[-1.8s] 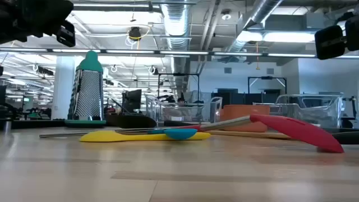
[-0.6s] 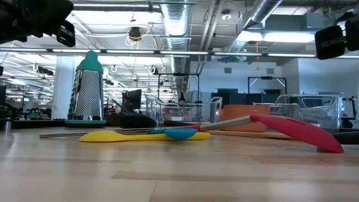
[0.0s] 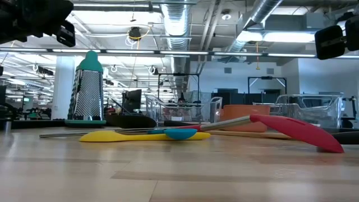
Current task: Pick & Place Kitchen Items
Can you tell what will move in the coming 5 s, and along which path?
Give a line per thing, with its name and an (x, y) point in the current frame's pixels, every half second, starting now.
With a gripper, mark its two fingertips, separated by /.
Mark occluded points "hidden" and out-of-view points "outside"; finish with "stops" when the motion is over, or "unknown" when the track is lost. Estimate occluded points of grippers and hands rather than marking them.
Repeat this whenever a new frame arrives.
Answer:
robot's left gripper: (72, 6)/(72, 6) (72, 6)/(72, 6) (72, 5)/(72, 4) (72, 3)/(71, 3) (72, 2)/(71, 2) (72, 2)/(71, 2) (72, 2)/(71, 2) (72, 2)/(71, 2) (76, 14)/(76, 14) (80, 30)/(79, 30) (80, 30)/(80, 30)
robot's right gripper: (355, 26)/(355, 26) (355, 26)/(355, 26) (355, 25)/(355, 25) (353, 23)/(353, 23) (324, 10)/(324, 10) outside outside (230, 29)/(230, 29) (225, 79)/(225, 80) (227, 84)/(234, 92) (238, 118)/(244, 120)

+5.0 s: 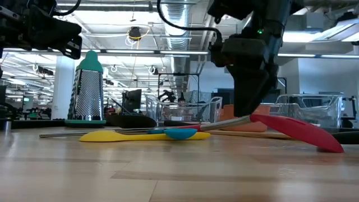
red slotted spoon: (264, 129) (264, 129) (264, 129) (262, 126) (254, 108) (236, 69) (250, 55) (264, 40) (274, 43) (283, 61) (295, 83)
robot's right gripper: (238, 118)/(244, 120) (238, 121)/(244, 123) (239, 127)/(244, 127) (241, 138)/(243, 138) (244, 131)/(245, 131) (222, 84)/(223, 84) (223, 26)/(224, 27) (254, 37)/(256, 37) (271, 56)/(273, 56) (283, 65)/(285, 65) (296, 88)/(299, 87)

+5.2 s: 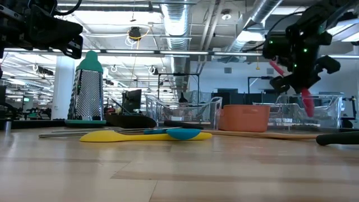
red slotted spoon: (297, 89) (293, 104) (300, 114) stops
robot's left gripper: (81, 29)/(81, 29) (81, 29)/(81, 29) (81, 29)/(81, 29) (81, 29)/(81, 29) (81, 29)/(81, 29) (81, 29)/(81, 29) (82, 25)/(81, 25) (82, 24)/(82, 24) (82, 21)/(82, 21) stops
robot's right gripper: (297, 94)/(300, 93) (293, 109)/(295, 108) (287, 111)/(296, 106) (269, 87)/(276, 83) (262, 76)/(262, 76) (255, 59)/(256, 59) (250, 32)/(250, 32) (238, 32)/(238, 32) (186, 42)/(186, 42) (180, 41)/(180, 41) (264, 72)/(264, 72)

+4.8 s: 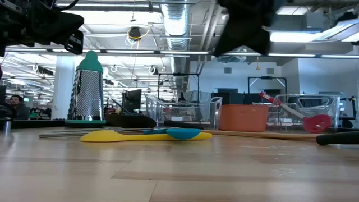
black spatula: (348, 138) (348, 138) (348, 138) (348, 138) (348, 138) (347, 135) (346, 125) (340, 88) (315, 60) (268, 52) (215, 45)
robot's left gripper: (83, 21)/(83, 21) (83, 21)/(83, 21) (83, 19)/(83, 19) (83, 18)/(83, 18) (83, 18)/(83, 18) (83, 18)/(83, 18) (83, 18)/(83, 18) (83, 17)/(83, 17) (94, 22)/(94, 22) (97, 22)/(97, 22) (97, 22)/(97, 22)
robot's right gripper: (219, 56)/(219, 56) (341, 77)/(341, 77) outside outside outside outside outside outside (328, 67)/(330, 65) (258, 66)/(260, 64) (206, 49)/(208, 48)

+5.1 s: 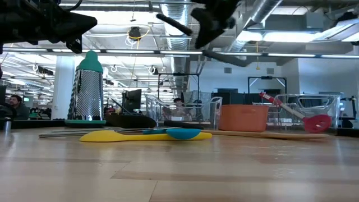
black spatula: (204, 44) (191, 65) (180, 86) (183, 98) (182, 108) (179, 113) stops
robot's left gripper: (97, 22)/(97, 22) (99, 30)/(99, 30) (101, 44)/(101, 44) (101, 44)/(101, 44) (101, 44)/(101, 44) (101, 44)/(101, 44) (101, 44)/(101, 44) (101, 44)/(101, 44) (101, 44)/(101, 44) (108, 53)/(108, 53) (154, 69)/(154, 69)
robot's right gripper: (195, 48)/(197, 47) (176, 71)/(178, 70) (173, 89)/(175, 89) (178, 102)/(180, 101) (174, 101)/(181, 100) (180, 64)/(187, 65) (203, 34)/(206, 38) (247, 70)/(247, 70) (261, 84)/(261, 84) (293, 115)/(293, 115) (315, 116)/(315, 116)

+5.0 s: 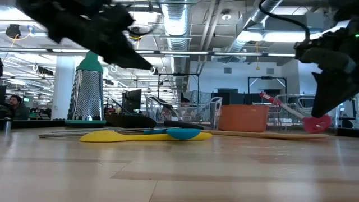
wooden spoon: (265, 135) (265, 135) (265, 135) (265, 135) (265, 135) (266, 133) (268, 131) (270, 130) (269, 130) (268, 130) (266, 130)
robot's left gripper: (154, 69)/(154, 69) (173, 65)/(173, 65) (185, 93)/(185, 93) (200, 98)/(200, 98) (200, 100)/(200, 100) (202, 97)/(202, 97) (199, 101)/(199, 101) (198, 101)/(198, 101) (199, 102)/(199, 102) (198, 103)/(196, 109) (203, 86)/(201, 86)
robot's right gripper: (315, 116)/(315, 116) (307, 111)/(307, 111) (305, 120)/(305, 120) (311, 127)/(311, 127) (304, 125)/(304, 125) (280, 123)/(280, 123) (309, 134)/(309, 134) (328, 140)/(328, 140) (329, 144)/(329, 144) stops

